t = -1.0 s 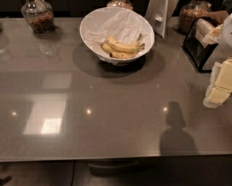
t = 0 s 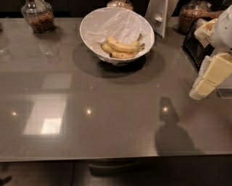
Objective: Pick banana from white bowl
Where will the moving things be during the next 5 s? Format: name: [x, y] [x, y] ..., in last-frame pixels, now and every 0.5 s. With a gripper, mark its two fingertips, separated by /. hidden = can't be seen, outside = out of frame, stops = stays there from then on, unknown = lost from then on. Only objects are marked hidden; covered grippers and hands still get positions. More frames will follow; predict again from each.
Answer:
robot gripper with yellow fingers: [195, 96]/[196, 34] [169, 75]/[177, 21] [144, 51]/[159, 11] [128, 34]/[146, 4] [125, 30]/[143, 2] [114, 32]/[130, 9] [103, 33]/[116, 16] [105, 37]/[113, 24] [108, 44]/[115, 32] [111, 48]/[117, 37] [114, 50]/[119, 40]

